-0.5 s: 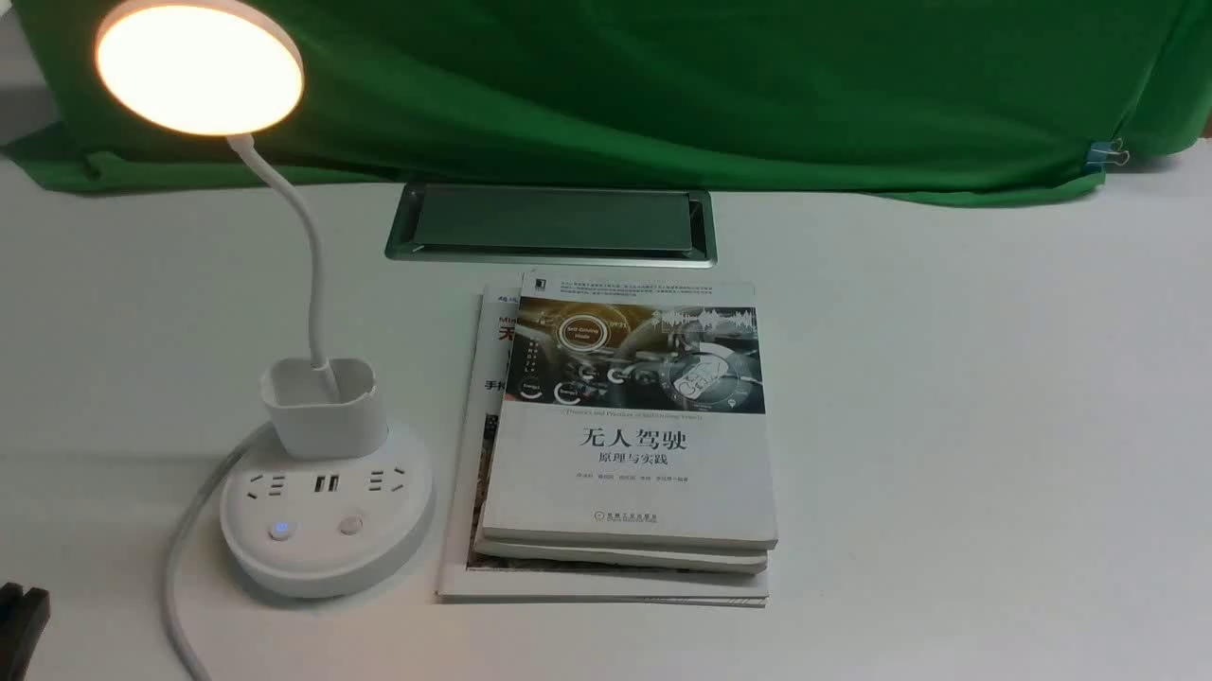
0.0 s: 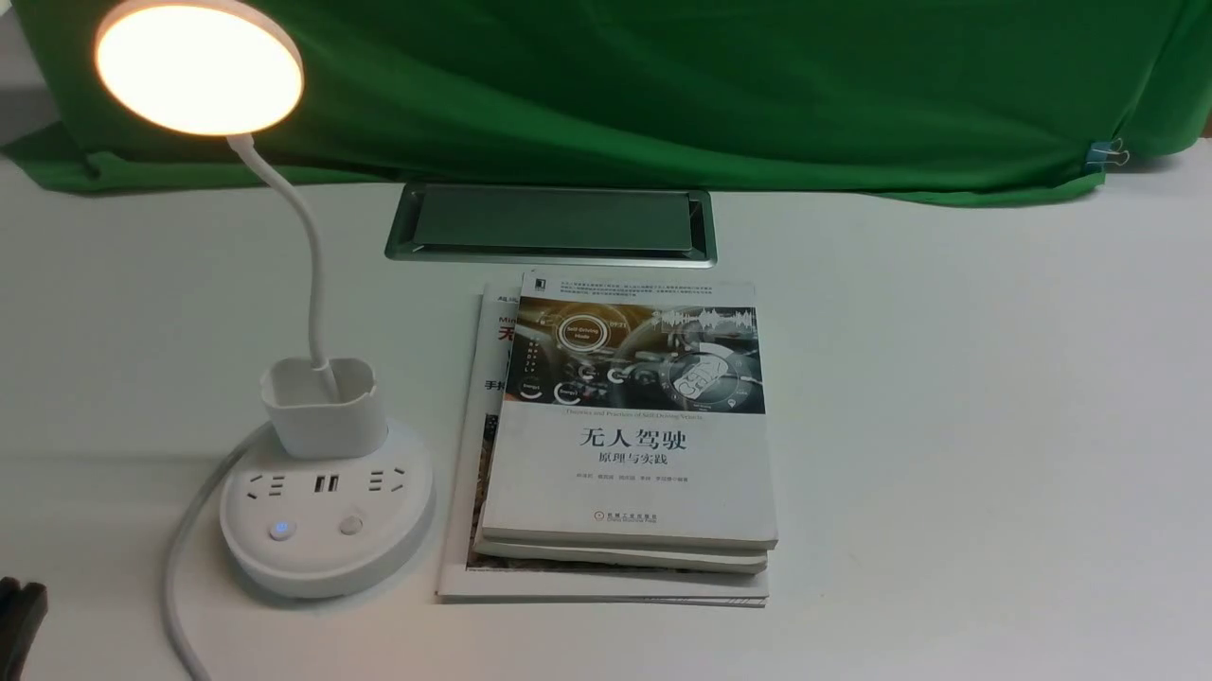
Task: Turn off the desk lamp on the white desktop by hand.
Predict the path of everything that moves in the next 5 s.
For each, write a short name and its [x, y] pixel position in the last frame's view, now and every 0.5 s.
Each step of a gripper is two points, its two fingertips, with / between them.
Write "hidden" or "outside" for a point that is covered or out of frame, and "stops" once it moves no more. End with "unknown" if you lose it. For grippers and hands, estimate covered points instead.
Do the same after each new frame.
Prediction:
robot's left gripper: outside/[2, 602] outside outside [184, 508]/[188, 507] [311, 480]/[314, 481] [360, 496]/[362, 496] [361, 471]/[363, 472] [368, 532]/[371, 533] [362, 487]/[364, 488] [366, 518]/[368, 519] [367, 521]/[369, 521]

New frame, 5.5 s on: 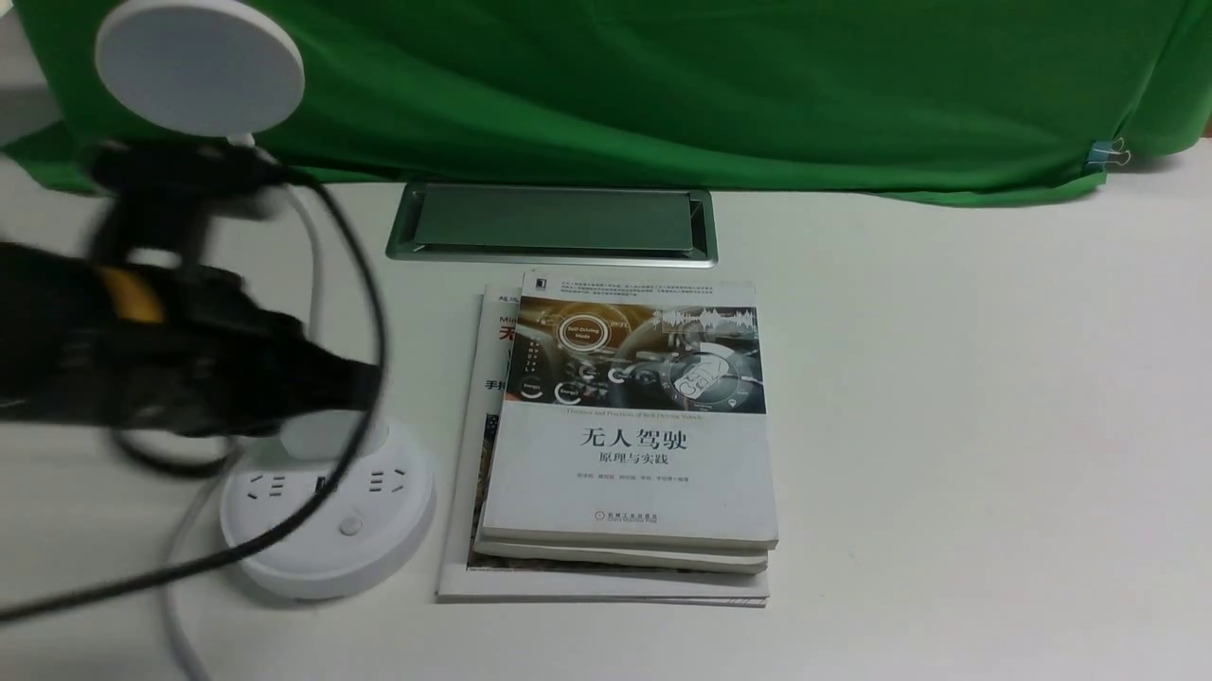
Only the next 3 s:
robot's left gripper: [322, 383]/[325, 383] [27, 468]/[32, 470] outside [40, 618]/[44, 619] [30, 597]/[34, 598] [40, 614]/[44, 615] [40, 614]/[44, 615]

